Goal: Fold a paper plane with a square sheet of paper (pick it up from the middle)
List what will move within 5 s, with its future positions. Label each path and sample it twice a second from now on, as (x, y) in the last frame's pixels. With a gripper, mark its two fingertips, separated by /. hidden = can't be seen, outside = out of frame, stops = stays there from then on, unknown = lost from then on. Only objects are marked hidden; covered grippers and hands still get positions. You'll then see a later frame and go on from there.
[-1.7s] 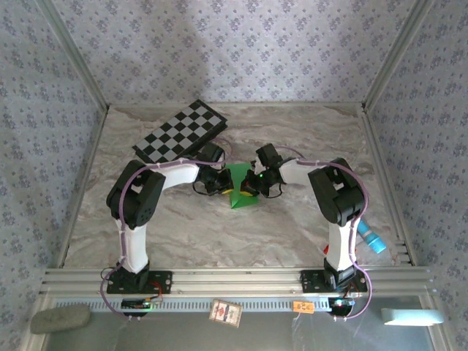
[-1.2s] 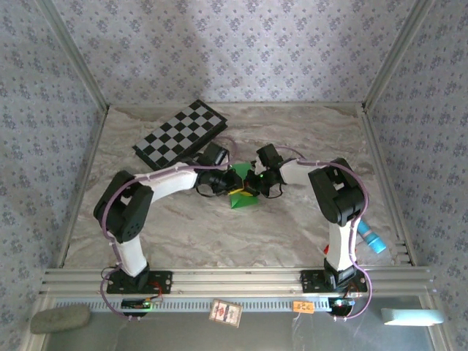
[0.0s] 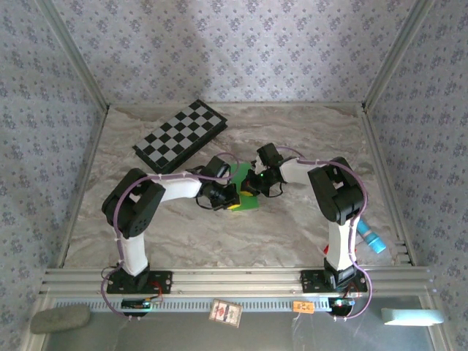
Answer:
robot's right gripper: (242, 193)/(242, 193) (242, 193)/(243, 193) (242, 192)/(242, 193) (242, 192)/(243, 192) (241, 188)/(242, 188) (241, 195)/(242, 195) (241, 195)/(242, 195) (244, 193)/(245, 193) (262, 175)/(262, 175) (245, 189)/(245, 190) (240, 197)/(240, 197)

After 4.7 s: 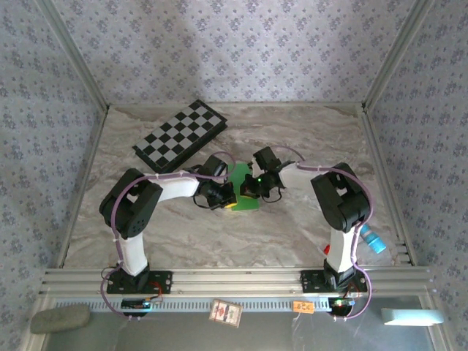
green paper sheet: (243, 186) (243, 186) (243, 187) (244, 187) (244, 187) (243, 185) (242, 184) (243, 185) (244, 186) (242, 182) (241, 174)
robot's left gripper: (235, 204)/(235, 204) (234, 204)/(234, 204) (235, 204)/(235, 204) (237, 190)/(241, 188) (232, 188)/(233, 187) stops
robot's right gripper: (241, 194)/(242, 194) (243, 196)/(243, 196) (264, 176)/(264, 176) (255, 181)/(262, 186) (247, 184)/(255, 190) (245, 186)/(251, 190) (246, 183)/(251, 187) (249, 183)/(254, 187) (248, 186)/(253, 190) (245, 185)/(248, 187) (245, 186)/(245, 187)

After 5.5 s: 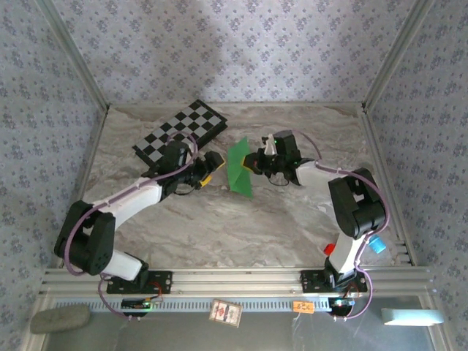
green paper sheet: (239, 167) (232, 148) (228, 148) (223, 155) hidden (218, 175) (219, 176) (219, 176) (219, 177) (224, 183) (228, 185)
robot's left gripper: (211, 176)/(223, 162) (224, 167)/(230, 153) (228, 161)/(230, 155) (225, 161)/(226, 160) (210, 166)/(211, 166) (216, 179)/(219, 179) (224, 187)/(238, 186) (184, 181)/(202, 166) (178, 191)/(193, 173) (186, 193)/(199, 178) (201, 197)/(214, 183)
robot's right gripper: (242, 164)/(242, 164) (237, 146)/(237, 147) (237, 145)/(237, 146) (247, 148)/(251, 154) (275, 149)/(289, 157) (292, 153)/(306, 162) (289, 154)/(303, 164) (232, 173)/(244, 176) (212, 179)/(224, 181) (223, 190)/(234, 188) (227, 184)/(239, 185)

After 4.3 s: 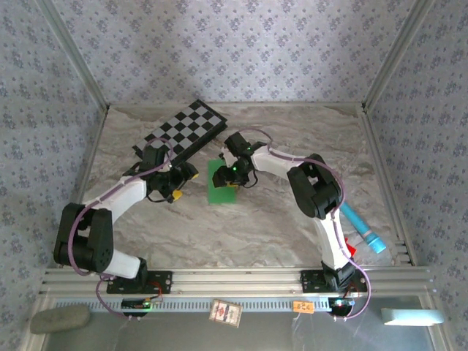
green paper sheet: (222, 182) (226, 184) (230, 186) (230, 186) (230, 185) (230, 184) (232, 184) (233, 182) stops
robot's left gripper: (182, 192)/(196, 175) (196, 199)/(211, 185) (211, 198)/(219, 189) (217, 202)/(224, 195) (221, 199)/(226, 193) (222, 197)/(227, 192) (224, 192)/(225, 191) (224, 190)/(225, 190) (226, 186)/(226, 186) stops
robot's right gripper: (217, 187)/(229, 186) (226, 190)/(238, 190) (230, 183)/(240, 184) (231, 185)/(242, 187) (232, 186)/(242, 188) (233, 185)/(242, 187) (235, 184)/(244, 186) (238, 174)/(254, 172) (234, 199)/(248, 184) (233, 202)/(241, 188) (231, 196)/(235, 188)

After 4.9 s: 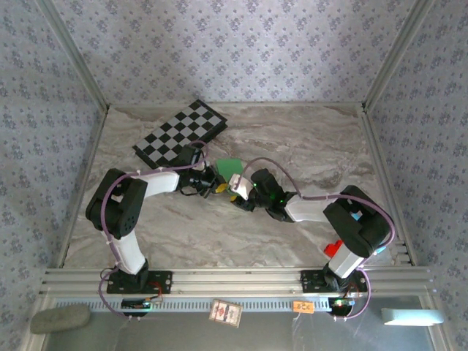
green paper sheet: (231, 179) (230, 181) (229, 185) (229, 188) stops
robot's left gripper: (226, 186)/(227, 186) (221, 189)/(224, 185) (212, 178)/(218, 171) (221, 183)/(223, 181) (222, 185)/(222, 185) (222, 185)/(222, 185) (222, 185)/(222, 185) (223, 185)/(223, 185) (223, 185)/(223, 185) (222, 184)/(224, 183) (216, 184)/(218, 183)
robot's right gripper: (232, 197)/(237, 188) (231, 197)/(232, 197) (227, 202)/(227, 202) (224, 206)/(225, 206) (226, 200)/(226, 199) (232, 197)/(232, 197) (234, 196)/(234, 195) stops

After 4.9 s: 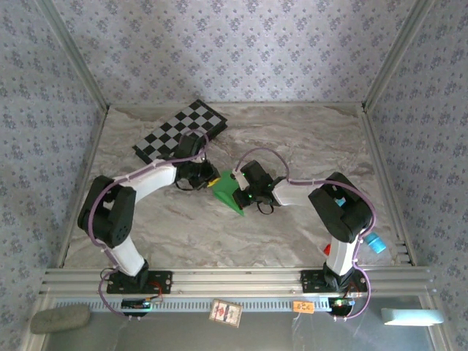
robot's left gripper: (216, 181)/(219, 179) (226, 189)/(226, 188) (228, 193)/(228, 193) (225, 199)/(225, 199) stops
robot's right gripper: (236, 197)/(236, 197) (236, 197)/(236, 197) (236, 197)/(236, 197) (235, 196)/(236, 196) (235, 197)/(235, 196) (235, 196)/(235, 196) (235, 196)/(235, 196) (235, 197)/(235, 196) (235, 187)/(242, 186) (232, 199)/(233, 199) (234, 208)/(235, 207)

